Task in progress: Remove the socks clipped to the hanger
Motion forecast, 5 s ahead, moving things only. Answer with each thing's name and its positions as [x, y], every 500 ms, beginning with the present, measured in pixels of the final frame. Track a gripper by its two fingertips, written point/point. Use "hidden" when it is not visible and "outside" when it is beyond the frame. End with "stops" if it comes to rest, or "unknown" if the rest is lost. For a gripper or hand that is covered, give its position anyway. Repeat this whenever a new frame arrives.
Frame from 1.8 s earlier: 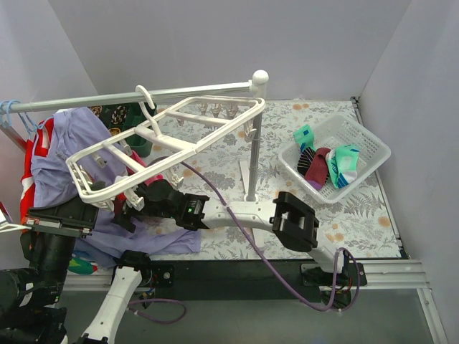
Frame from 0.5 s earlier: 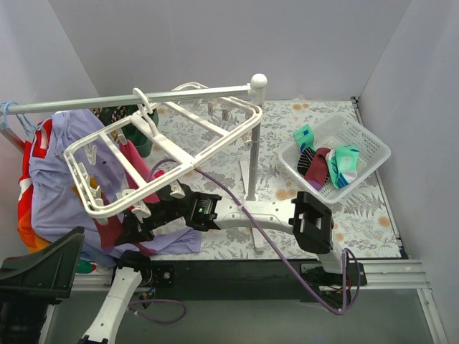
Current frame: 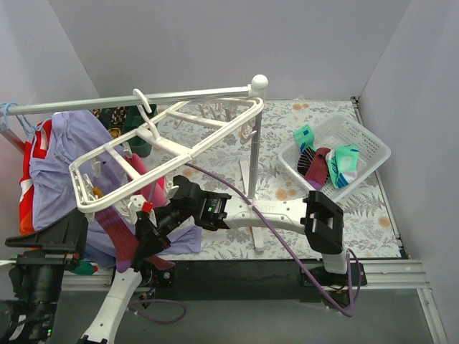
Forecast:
white clip hanger: [166, 148] [166, 147] [167, 146] [167, 144] [167, 140] [166, 137] [166, 136] [161, 137] [147, 141] [143, 136] [145, 133]
maroon striped sock with orange cuff: [125, 238] [130, 235] [133, 233] [139, 229] [151, 212] [135, 197] [125, 196] [118, 199] [104, 209] [108, 210] [108, 207]
pink sock: [147, 182] [149, 178] [148, 175] [148, 173] [148, 162] [148, 157] [148, 157] [145, 157] [122, 166] [116, 169] [124, 163]
robot's left gripper: [85, 216]/[82, 206] [80, 211]/[79, 208] [76, 216]/[85, 246] [148, 158]/[157, 167] [153, 171]/[161, 178] [152, 178]/[159, 186] [153, 182]/[159, 188] [153, 185]/[158, 192] [148, 188]/[152, 197] [151, 187]/[156, 193] [156, 187]/[160, 192]
robot's right gripper: [132, 264]/[130, 262] [141, 264]/[139, 261] [142, 262]/[140, 259] [149, 266]/[142, 255] [170, 248]/[173, 221] [189, 205]/[204, 176] [172, 177]/[191, 148] [159, 167]/[173, 142] [157, 162]/[164, 145] [175, 154]/[174, 137] [188, 201]/[189, 177]

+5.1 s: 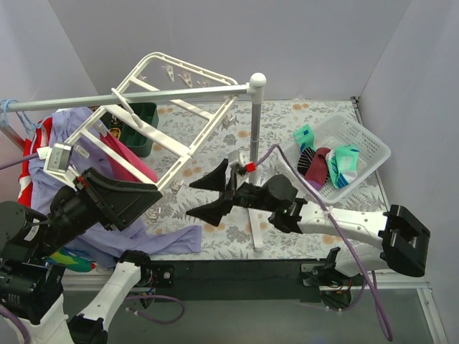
white clip hanger: [146, 132] [146, 131] [146, 130] [146, 133] [146, 137] [151, 131] [152, 126] stops
maroon striped sock with orange cuff: [108, 206] [110, 209] [109, 209] [108, 210] [112, 220] [132, 241] [152, 245] [165, 240] [172, 232] [174, 231] [176, 231]
pink sock: [127, 161] [124, 163] [118, 162] [120, 165] [126, 171] [128, 183] [128, 192] [129, 194] [127, 198] [124, 200] [125, 204]
robot's left gripper: [157, 187]/[160, 192] [158, 187]/[161, 192] [162, 185]/[163, 190] [160, 182]/[162, 187] [122, 172]/[129, 183] [108, 179]/[117, 188] [123, 194]/[130, 198] [133, 214]/[137, 216] [127, 211]/[131, 209] [133, 224]/[136, 217] [133, 211]/[133, 207]
robot's right gripper: [186, 211]/[189, 186] [137, 226]/[144, 200] [96, 208]/[106, 181] [101, 205]/[102, 204] [113, 228]/[113, 227] [143, 257]/[142, 257] [170, 262]/[169, 262] [180, 252]/[179, 252] [190, 242]/[189, 242] stops

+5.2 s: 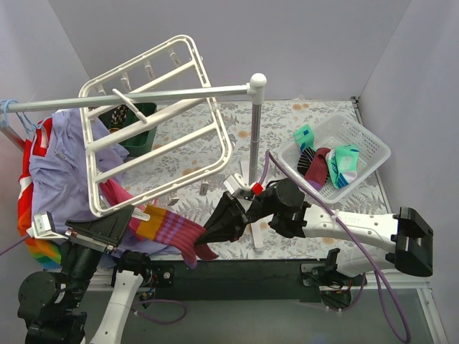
white clip hanger: [153, 125] [142, 123] [134, 122] [160, 126] [165, 126] [164, 126] [167, 123] [168, 121] [173, 119] [178, 122] [177, 129]
maroon striped sock with orange cuff: [177, 231] [180, 232] [182, 233] [186, 234] [188, 233] [189, 233] [189, 232] [204, 231] [251, 210] [302, 171] [317, 166]
pink sock: [125, 206] [125, 207] [126, 212] [138, 217] [141, 214] [139, 210] [136, 205] [139, 204] [145, 204] [147, 204] [149, 209]
robot's left gripper: [131, 208]/[131, 205] [135, 201]/[135, 199] [136, 200]/[136, 199] [134, 208]/[135, 205] [152, 212]/[155, 211] [154, 210]/[159, 213] [156, 205]/[158, 206] [155, 204]/[157, 205] [157, 202]/[158, 202] [154, 202]/[161, 204] [158, 206]/[165, 212]
robot's right gripper: [192, 243]/[192, 243] [193, 243]/[193, 243] [194, 244]/[194, 243] [196, 244]/[196, 243] [197, 244]/[197, 244] [198, 244]/[198, 244] [199, 244]/[199, 244] [210, 249]/[210, 249] [250, 195]/[250, 195] [321, 141]/[321, 141] [331, 135]/[341, 136]

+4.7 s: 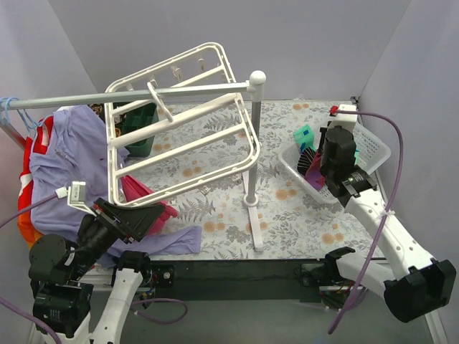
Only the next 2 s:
white clip hanger: [179, 124] [176, 132] [176, 135] [176, 130] [176, 122]
pink sock: [148, 204] [150, 211] [153, 222] [151, 218] [147, 208]
robot's left gripper: [156, 202]/[163, 205] [155, 209]/[163, 218] [151, 217]/[159, 237] [153, 235]/[158, 259] [156, 237]/[159, 255]
robot's right gripper: [332, 134]/[332, 134] [321, 141]/[341, 142] [303, 156]/[330, 157] [290, 180]/[315, 181] [279, 194]/[302, 193]

